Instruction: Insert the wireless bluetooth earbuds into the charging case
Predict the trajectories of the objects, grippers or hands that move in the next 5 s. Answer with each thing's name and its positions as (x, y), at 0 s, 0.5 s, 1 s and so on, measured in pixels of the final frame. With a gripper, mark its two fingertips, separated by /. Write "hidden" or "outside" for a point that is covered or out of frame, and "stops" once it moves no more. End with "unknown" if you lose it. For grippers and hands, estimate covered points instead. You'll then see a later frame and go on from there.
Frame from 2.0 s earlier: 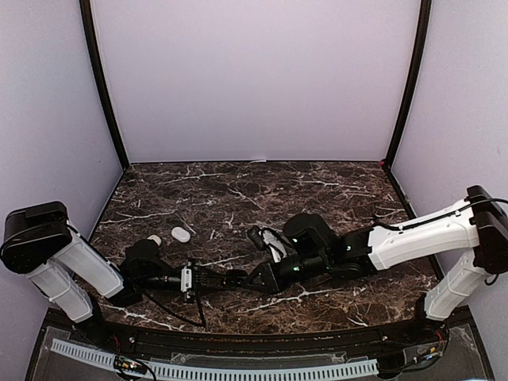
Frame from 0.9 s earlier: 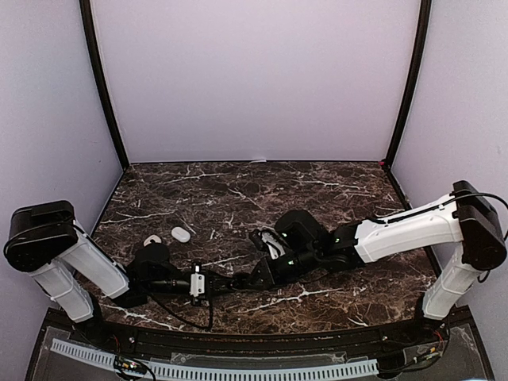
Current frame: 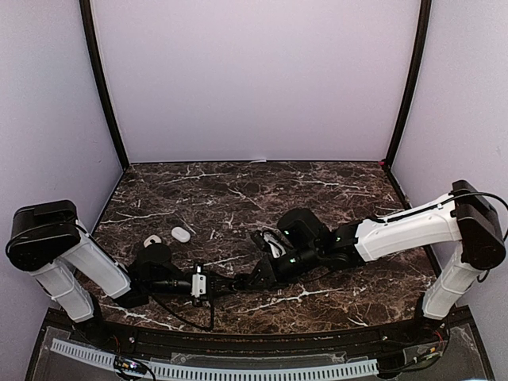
black charging case: (242, 282) (242, 282) (242, 282) (243, 281) (243, 280) (244, 276) (238, 266) stops
black earbud: (246, 282) (246, 282) (246, 282) (247, 283) (247, 281) (248, 278) (242, 269) stops
robot's left gripper: (236, 282)/(236, 291) (236, 282)/(236, 291) (236, 283)/(236, 292) (237, 282)/(236, 292) (238, 281)/(238, 290) (237, 276)/(238, 286) (232, 268)/(233, 277) stops
robot's right gripper: (246, 286)/(251, 286) (245, 286)/(251, 286) (246, 286)/(251, 287) (249, 284)/(253, 286) (250, 279)/(254, 281) (255, 277)/(260, 279) (263, 268)/(269, 267) (259, 264)/(264, 259) (250, 270)/(253, 266) stops

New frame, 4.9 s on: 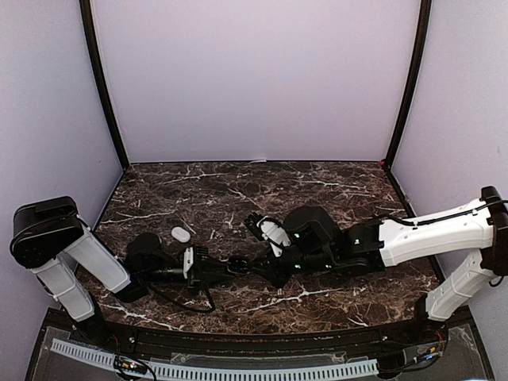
black earbud: (375, 217) hidden hidden hidden hidden (375, 217) (375, 217) (375, 217) (373, 219) (368, 218) (330, 211)
robot's right gripper: (248, 267)/(251, 264) (246, 267)/(249, 264) (259, 255)/(262, 252) (328, 214)/(336, 214) (369, 217)/(381, 220) (372, 211)/(382, 213) (373, 211)/(382, 213) (371, 213)/(379, 215) (371, 214)/(376, 216) (365, 215)/(369, 216) (330, 197)/(334, 197)

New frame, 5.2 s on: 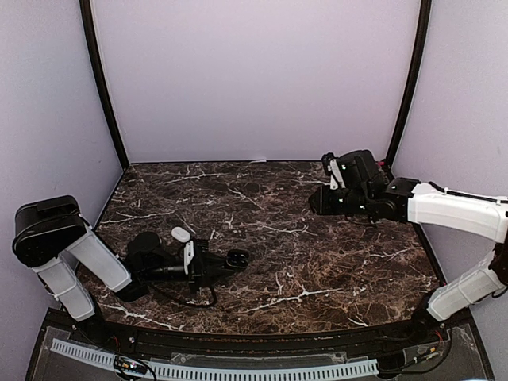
black charging case: (237, 259) (234, 248) (224, 235) (220, 230) (219, 229) (215, 227) stops
black earbud: (241, 261) (238, 250) (228, 236) (224, 231) (223, 231) (219, 228) stops
black earbud: (311, 208) (262, 282) (254, 288) stops
robot's left gripper: (232, 263)/(233, 271) (230, 252)/(232, 260) (218, 239)/(222, 245) (215, 236)/(219, 243) (215, 237)/(219, 243) (210, 232)/(215, 238) stops
robot's right gripper: (311, 200)/(314, 200) (256, 224)/(259, 223) (258, 248)/(264, 244) (267, 280)/(273, 275) (250, 286)/(255, 281) (259, 296)/(259, 296) (255, 306)/(255, 306) (248, 295)/(248, 295) (243, 291)/(244, 290) (261, 288)/(268, 277) (266, 296)/(272, 283)

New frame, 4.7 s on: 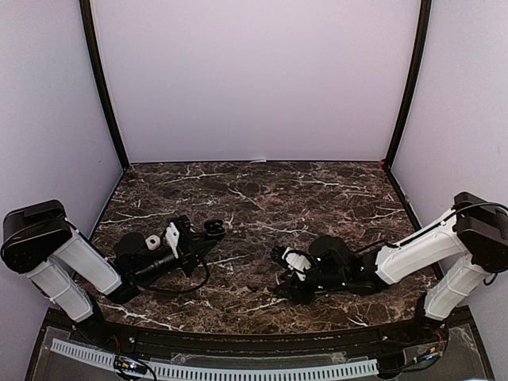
robot's right gripper: (273, 292)/(280, 279) (258, 292)/(262, 280) (251, 292)/(254, 281) (260, 298)/(265, 286) (249, 299)/(259, 289) (248, 292)/(256, 285) (248, 290)/(254, 285) (250, 289)/(254, 285) (250, 288)/(254, 285) (255, 289)/(257, 287) (259, 289)/(261, 287)

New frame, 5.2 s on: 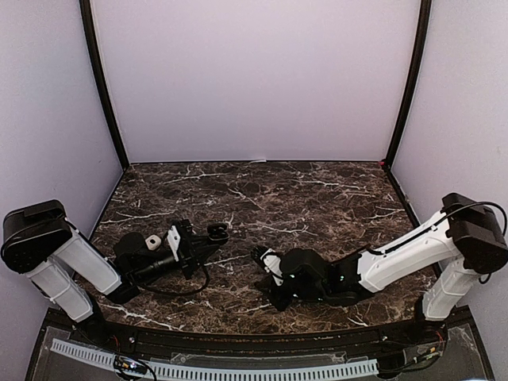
black charging case: (217, 232) (219, 234) (224, 241) (226, 245) stops
black earbud: (221, 233) (223, 236) (228, 243) (230, 248) stops
black earbud: (256, 285) (261, 283) (269, 287) (277, 292) (280, 295) (281, 296) (279, 295) (276, 295) (276, 294) (281, 292) (284, 291)
robot's left gripper: (213, 238)/(217, 245) (214, 241)/(218, 248) (220, 251)/(223, 259) stops
robot's right gripper: (258, 287)/(260, 285) (264, 284)/(266, 282) (268, 283)/(270, 281) (280, 292)/(282, 290) (282, 297)/(286, 292) (283, 298)/(290, 289) (277, 296)/(285, 287) (273, 295)/(281, 286) (276, 294)/(286, 285) (278, 293)/(288, 285) (282, 290)/(288, 286)

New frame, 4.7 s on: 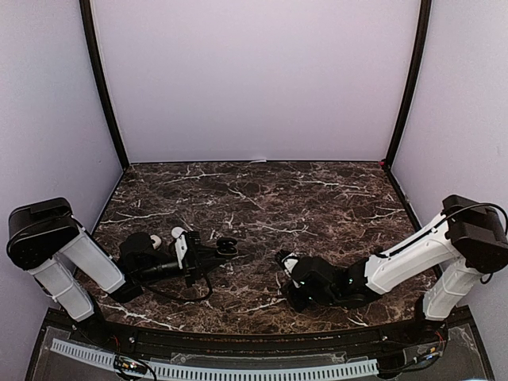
black charging case: (226, 246) (226, 246) (226, 246) (226, 246) (228, 248) (229, 250) (234, 261) (239, 271) (241, 274) (243, 277) (244, 279)
black earbud: (230, 248) (230, 248) (230, 248) (230, 249) (231, 251) (233, 253) (238, 263) (243, 273) (245, 276) (246, 279) (247, 282)
black earbud: (283, 291) (284, 291) (284, 291) (284, 291) (286, 290) (287, 290) (270, 283) (253, 277) (247, 278) (242, 279) (240, 281)
robot's left gripper: (221, 252)/(224, 259) (221, 252)/(224, 259) (221, 252)/(224, 259) (221, 252)/(224, 259) (222, 251)/(224, 259) (223, 254)/(225, 263) (228, 264)/(229, 273) (233, 272)/(234, 281) (235, 277)/(235, 286) stops
robot's right gripper: (281, 291)/(288, 285) (282, 290)/(288, 286) (285, 290)/(289, 286) (284, 290)/(290, 285) (285, 288)/(288, 286) (288, 290)/(291, 287) (277, 288)/(280, 285) (254, 281)/(257, 278) (244, 283)/(247, 280) stops

